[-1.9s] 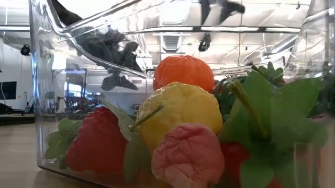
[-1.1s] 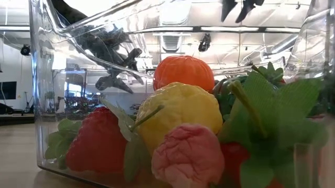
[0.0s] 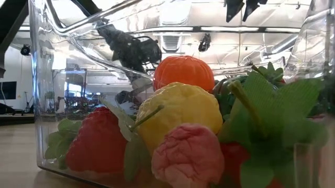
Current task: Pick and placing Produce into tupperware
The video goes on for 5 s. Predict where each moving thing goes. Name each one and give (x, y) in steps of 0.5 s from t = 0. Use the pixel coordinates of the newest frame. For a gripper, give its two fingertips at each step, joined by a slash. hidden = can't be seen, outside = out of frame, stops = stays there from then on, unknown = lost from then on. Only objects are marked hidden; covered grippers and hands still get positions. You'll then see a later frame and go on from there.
robot's left gripper: (150, 113)/(162, 108) (149, 117)/(161, 113) (151, 118)/(160, 114) (152, 121)/(161, 118) (152, 124)/(161, 121) (155, 122)/(159, 121) (176, 74)/(179, 71) (200, 19)/(203, 11) (191, 49)/(198, 38) (190, 43)/(208, 10) outside
robot's right gripper: (227, 23)/(239, 23) (229, 21)/(240, 21) (230, 26)/(241, 25) (231, 26)/(241, 25) (231, 26)/(241, 25) (231, 26)/(241, 25) (231, 27)/(240, 25) (230, 33)/(240, 35) (249, 45)/(259, 47) (253, 29)/(261, 36) outside

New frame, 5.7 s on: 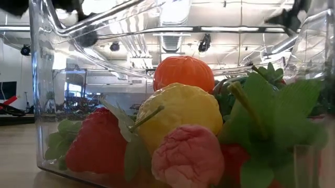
robot's left gripper: (121, 7)/outside (87, 3)/outside (86, 10)/outside (88, 23)/(71, 2) (91, 43)/(75, 24) (90, 77)/(76, 64) (81, 116)/(66, 110) (75, 135)/(60, 134) (90, 115)/(76, 109) stops
robot's right gripper: outside/(264, 17) outside/(273, 5) outside/(274, 7) (289, 11)/(266, 35) (269, 40)/(257, 57) stops

